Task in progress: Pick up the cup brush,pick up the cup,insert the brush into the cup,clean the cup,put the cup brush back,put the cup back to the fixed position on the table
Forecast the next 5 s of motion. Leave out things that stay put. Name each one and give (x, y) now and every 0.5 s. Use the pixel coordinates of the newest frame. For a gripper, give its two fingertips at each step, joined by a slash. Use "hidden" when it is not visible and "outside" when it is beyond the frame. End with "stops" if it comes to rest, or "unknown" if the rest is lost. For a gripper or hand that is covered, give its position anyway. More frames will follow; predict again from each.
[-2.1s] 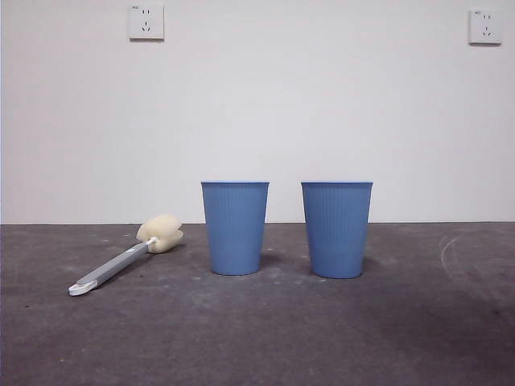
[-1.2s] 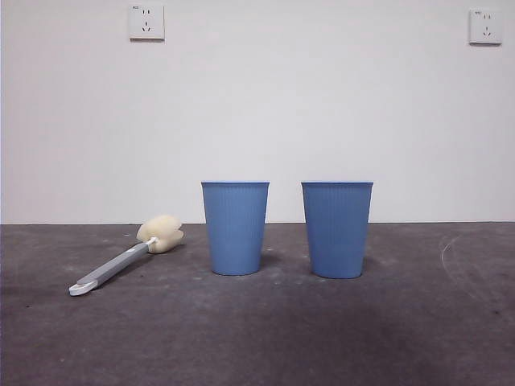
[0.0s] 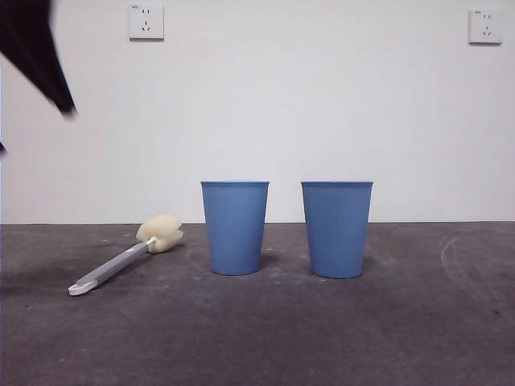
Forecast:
sponge cup brush with grey handle: (129, 254) (129, 254) (129, 254) (132, 254) (130, 245) (119, 128) (99, 43) (92, 30) stops
left gripper: (3, 151)/(72, 113) (65, 257)/(135, 259) (71, 270)/(137, 275) (82, 278)/(116, 284) (82, 266)/(100, 272) (59, 147)/(80, 151) (18, 60)/(37, 62) (0, 47)/(16, 49) (0, 47)/(16, 49) (0, 47)/(16, 49) (0, 49)/(11, 51)
right gripper: outside outside outside outside outside (501, 48)/(513, 80) (415, 117)/(461, 142) (345, 200)/(411, 214) (322, 241)/(385, 248) (309, 247)/(363, 252) (310, 246)/(349, 249)

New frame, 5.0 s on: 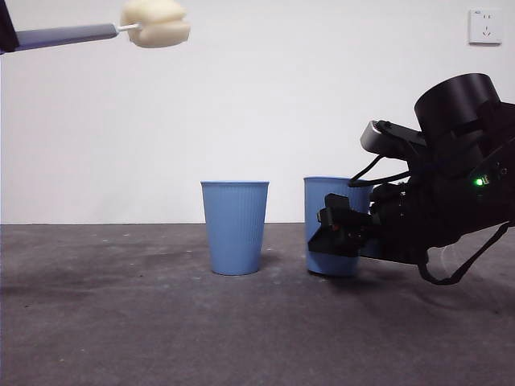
sponge cup brush with grey handle: (93, 32) (97, 54) (134, 89) (170, 136) (210, 179) (236, 225) (231, 227) (198, 218) (170, 198) (183, 197) (208, 212)
blue ribbed plastic cup: (336, 226) (358, 195) (438, 164) (452, 180) (435, 216) (403, 254) (398, 257) (404, 253) (400, 252) (391, 256) (390, 273)
left gripper: (0, 49)/(11, 51) outside outside outside (6, 162)/(12, 155) (27, 200)/(52, 189) (32, 196)/(53, 186) (0, 191)/(11, 182) outside outside (50, 172)/(69, 162)
right gripper: (309, 247)/(348, 250) (342, 226)/(385, 224) (477, 205)/(480, 194) (507, 229)/(507, 215) (499, 269)/(497, 249) (474, 314)/(470, 287) (467, 318)/(463, 290) (478, 312)/(473, 286) (465, 307)/(464, 283) (449, 303)/(451, 281) (448, 299)/(451, 278)

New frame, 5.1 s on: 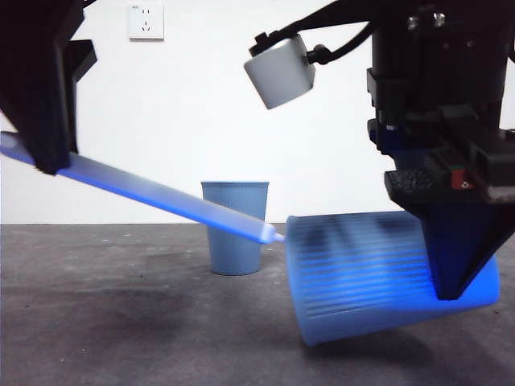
sponge cup brush with grey handle: (211, 214) (197, 215) (173, 193) (145, 137) (129, 56) (79, 161) (92, 206) (102, 249) (101, 257) stops
blue ribbed plastic cup: (389, 275) (377, 274) (389, 237) (409, 168) (405, 63) hidden hidden hidden hidden (380, 0) (364, 114)
left gripper: (50, 172)/(69, 162) (26, 176)/(49, 167) (0, 153)/(6, 145) outside outside (26, 165)/(47, 169) (44, 214)/(64, 219) (48, 260)/(85, 261) (27, 269)/(99, 261) (27, 148)/(94, 124) (1, 97)/(62, 72)
right gripper: (448, 298)/(451, 277) (436, 299)/(440, 278) (448, 262)/(451, 244) (461, 192)/(464, 179) (443, 112)/(451, 103) outside outside outside outside outside (345, 140)/(394, 144)

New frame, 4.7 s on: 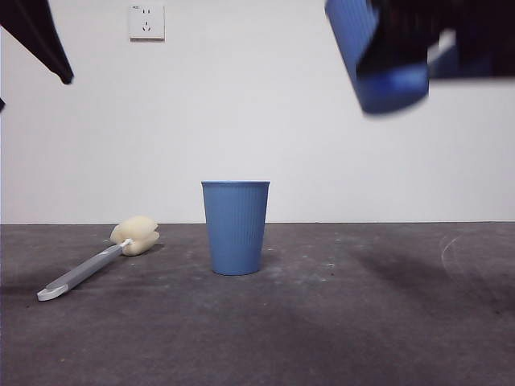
blue ribbed plastic cup: (378, 47) (352, 173) (338, 196) (329, 209) (328, 220) (329, 225) (324, 227) stops
left gripper: (2, 108)/(68, 82) (0, 89)/(57, 64) (0, 92)/(55, 68) (0, 93)/(54, 68) (0, 95)/(53, 70) (0, 99)/(50, 74) (0, 104)/(45, 79) (0, 113)/(35, 86) (0, 110)/(21, 84) (0, 45)/(32, 24) outside
right gripper: (358, 71)/(415, 75) (334, 200)/(376, 203) (321, 220)/(360, 223) (312, 234)/(352, 238) (308, 244)/(346, 248) (311, 256)/(353, 259) (338, 245)/(386, 255) (410, 154)/(459, 191) outside outside outside

